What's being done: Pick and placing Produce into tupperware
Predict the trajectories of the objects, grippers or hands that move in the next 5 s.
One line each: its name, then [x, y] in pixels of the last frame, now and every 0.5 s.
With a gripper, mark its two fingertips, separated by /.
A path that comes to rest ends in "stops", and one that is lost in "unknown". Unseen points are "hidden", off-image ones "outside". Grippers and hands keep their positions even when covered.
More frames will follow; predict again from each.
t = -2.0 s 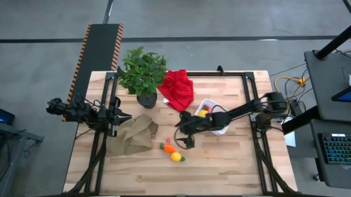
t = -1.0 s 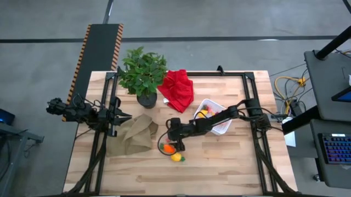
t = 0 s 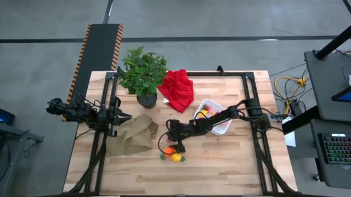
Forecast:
small pink toy fruit: [168, 139] [168, 139] [168, 139] [168, 139] [168, 138] [169, 136] hidden hidden hidden [220, 129] [220, 129]
robot's right gripper: [168, 146]/[167, 135] [168, 144]/[167, 134] [168, 143]/[167, 137] [168, 141]/[167, 137] [167, 139]/[167, 136] [171, 131]/[171, 129] [195, 112]/[195, 110] [207, 114]/[208, 113] [205, 116]/[206, 113] [202, 118]/[205, 113] [190, 135]/[189, 125]

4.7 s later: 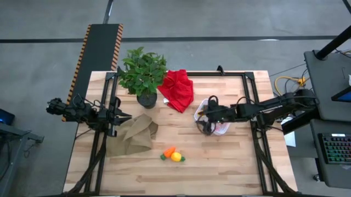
robot's right gripper: [196, 121]/[198, 115] [190, 147]/[189, 135] [180, 143]/[183, 131] [171, 165]/[174, 150] [174, 168]/[176, 155] [174, 164]/[177, 151] [174, 162]/[177, 149] [174, 164]/[176, 152] [174, 162]/[176, 153] [174, 161]/[176, 154] [182, 143]/[184, 136]

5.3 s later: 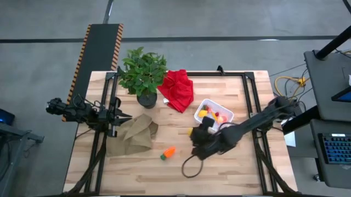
yellow toy pineapple: [194, 133] [213, 119] [216, 116] [212, 118] [210, 120] [208, 123] stops
robot's right gripper: [190, 135]/[193, 128] [210, 121]/[213, 115] [211, 118]/[214, 113] [209, 121]/[212, 116] [205, 121]/[210, 114] [192, 126]/[195, 115] [175, 154]/[174, 140] [171, 159]/[168, 147] [170, 156]/[167, 144] stops

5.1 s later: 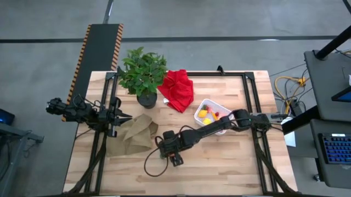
orange toy carrot: [168, 153] hidden hidden [173, 130] [200, 115] [212, 116] stops
robot's right gripper: [169, 156]/[166, 146] [169, 155]/[167, 149] [168, 152]/[167, 147] [174, 132]/[174, 125] [203, 116]/[205, 111] [211, 119]/[213, 114] [200, 119]/[205, 109] [208, 137]/[206, 132] [213, 123]/[213, 123] [220, 112]/[220, 112] [222, 115]/[222, 115]

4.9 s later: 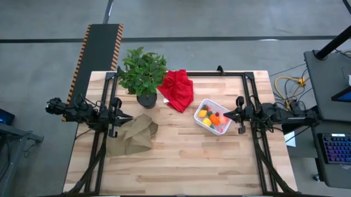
robot's left gripper: [133, 118]/[133, 119] [134, 119]/[134, 119] [135, 119]/[135, 119] [139, 114]/[139, 114] stops

